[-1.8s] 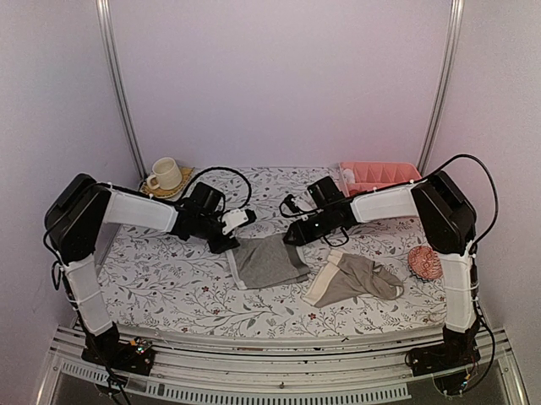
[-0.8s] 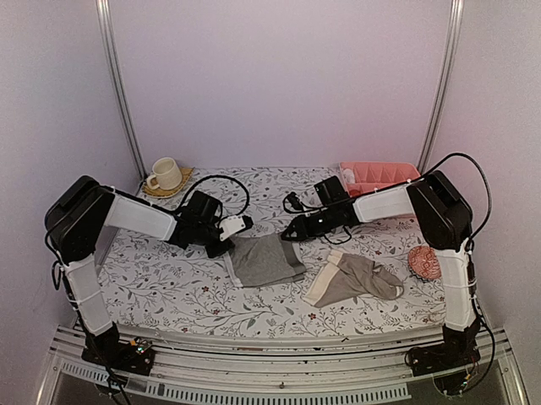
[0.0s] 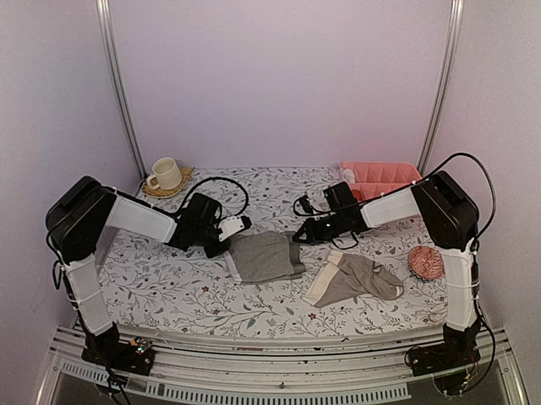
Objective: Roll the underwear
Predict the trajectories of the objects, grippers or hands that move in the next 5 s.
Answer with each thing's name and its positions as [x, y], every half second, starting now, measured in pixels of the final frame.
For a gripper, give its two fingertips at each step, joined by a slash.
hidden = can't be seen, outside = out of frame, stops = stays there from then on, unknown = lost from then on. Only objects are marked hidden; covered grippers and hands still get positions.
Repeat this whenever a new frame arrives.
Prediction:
robot's left gripper: [226, 237]/[227, 240] [225, 236]/[225, 237] [221, 224]/[229, 242] [217, 206]/[230, 231] [221, 209]/[230, 230] [226, 227]/[232, 241] [227, 232]/[231, 241] [227, 234]/[229, 240] [227, 237]/[227, 237] [225, 235]/[225, 235] [217, 220]/[228, 237]
robot's right gripper: [295, 239]/[295, 239] [300, 238]/[300, 238] [297, 235]/[305, 234] [284, 210]/[296, 207] [288, 227]/[296, 224] [288, 230]/[292, 228] [288, 233]/[291, 231] [288, 231]/[289, 230] [294, 236]/[294, 236] [297, 232]/[297, 232] [297, 232]/[305, 229]

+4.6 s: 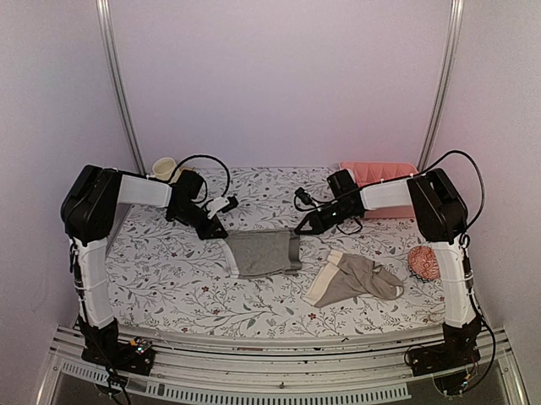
robot's left gripper: [224, 233]/[225, 236] [212, 210]/[224, 230] [211, 213]/[219, 244] [210, 213]/[218, 247] [211, 231]/[214, 267] [217, 255]/[213, 289] [227, 261]/[222, 293] [232, 265]/[227, 287] [230, 265]/[227, 287] [233, 262]/[230, 284] [231, 280]/[230, 284]
robot's right gripper: [297, 231]/[298, 231] [301, 227]/[313, 221] [286, 275]/[292, 246] [281, 277]/[281, 254] [279, 272]/[278, 271] [266, 277]/[266, 276] [269, 279]/[269, 279] [272, 276]/[272, 276] [272, 274]/[272, 274] stops

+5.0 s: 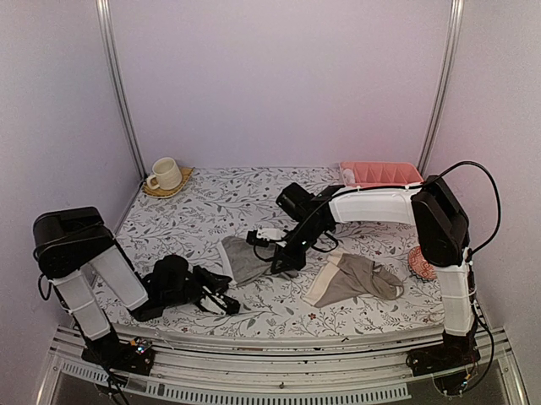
grey underwear with white waistband: [258, 259] [259, 260] [260, 259] [261, 258] [262, 259] [260, 260] [256, 258] [253, 255] [250, 253] [247, 255] [245, 254]
robot's left gripper: [230, 279]/[229, 284] [233, 280]/[233, 280] [232, 276]/[232, 276] [231, 261]/[231, 261] [228, 264]/[228, 264] [222, 270]/[222, 270] [218, 262]/[218, 262] [219, 256]/[219, 256] stops
robot's right gripper: [273, 271]/[274, 270] [281, 285]/[283, 270] [283, 286]/[288, 264] [287, 279]/[293, 257] [294, 276]/[295, 273] [285, 283]/[285, 282] [287, 274]/[287, 273] [285, 269]/[285, 267] [289, 269]/[290, 260] [280, 276]/[281, 264] [277, 267]/[277, 263]

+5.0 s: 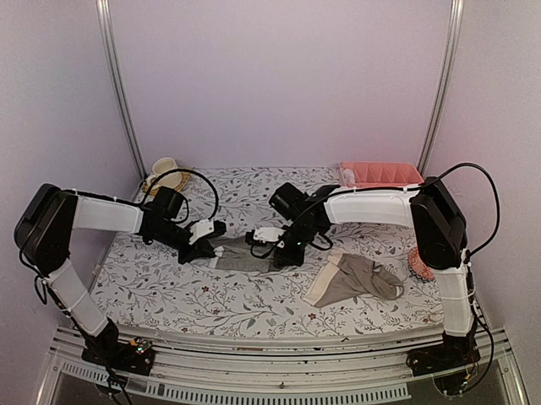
grey underwear with white waistband: [245, 254] [242, 248] [239, 243] [237, 240] [235, 236] [233, 232] [233, 232] [232, 231] [229, 229] stops
robot's left gripper: [215, 254]/[215, 255] [210, 248]/[210, 248] [209, 237]/[209, 237] [208, 237]/[208, 237] [207, 231]/[207, 231] [205, 228]/[206, 228] [199, 222]/[204, 229] [194, 213]/[203, 224] [190, 205]/[201, 218] [190, 206]/[202, 219] [187, 196]/[201, 210]
robot's right gripper: [276, 267]/[277, 263] [269, 242]/[271, 237] [274, 243]/[276, 238] [272, 239]/[273, 234] [271, 232]/[273, 229] [270, 226]/[271, 222] [271, 227]/[276, 216] [273, 200]/[278, 192] [253, 227]/[254, 225] [252, 227]/[253, 226] [259, 227]/[259, 225]

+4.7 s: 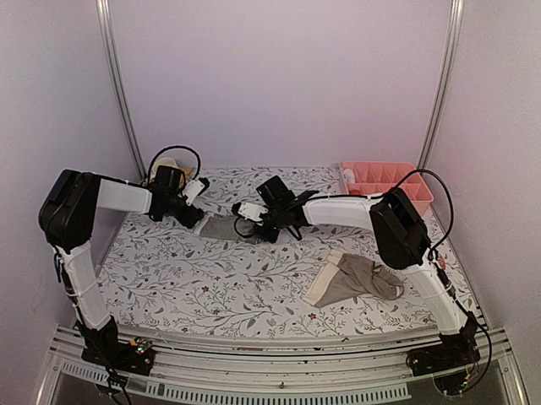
robot's left gripper: [186, 202]/[201, 216] [201, 206]/[205, 210] [209, 227]/[209, 227] [208, 224]/[208, 224] [208, 224]/[208, 224] [208, 224]/[208, 224] [207, 224]/[208, 225] [197, 202]/[214, 221] [206, 199]/[220, 219] [200, 207]/[213, 228] [216, 223]/[230, 242]
robot's right gripper: [257, 229]/[258, 228] [258, 227]/[259, 225] [259, 226]/[260, 224] [261, 227]/[263, 222] [245, 218]/[249, 211] [244, 227]/[246, 221] [258, 227]/[261, 222] [266, 226]/[269, 220] [273, 221]/[288, 201] [274, 241]/[293, 213] [286, 250]/[307, 222]

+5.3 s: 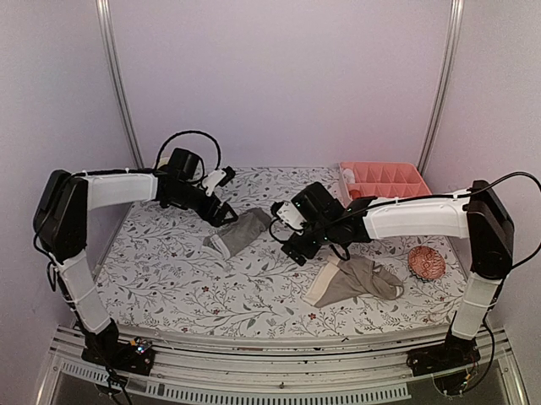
grey underwear with white waistband: [239, 233] [239, 233] [251, 238] [256, 245] stops
robot's left gripper: [219, 205]/[236, 219] [206, 226]/[221, 239] [225, 253]/[233, 265] [226, 231]/[236, 248] [235, 203]/[247, 212] [241, 207]/[253, 216] [242, 210]/[254, 221] [237, 214]/[249, 227] stops
robot's right gripper: [287, 251]/[308, 224] [285, 256]/[305, 228] [278, 243]/[300, 218] [271, 229]/[293, 207] [255, 255]/[272, 231] [258, 261]/[272, 240] [255, 263]/[270, 241] [254, 263]/[267, 244] [258, 259]/[261, 255] [256, 268]/[257, 265] [249, 275]/[253, 262]

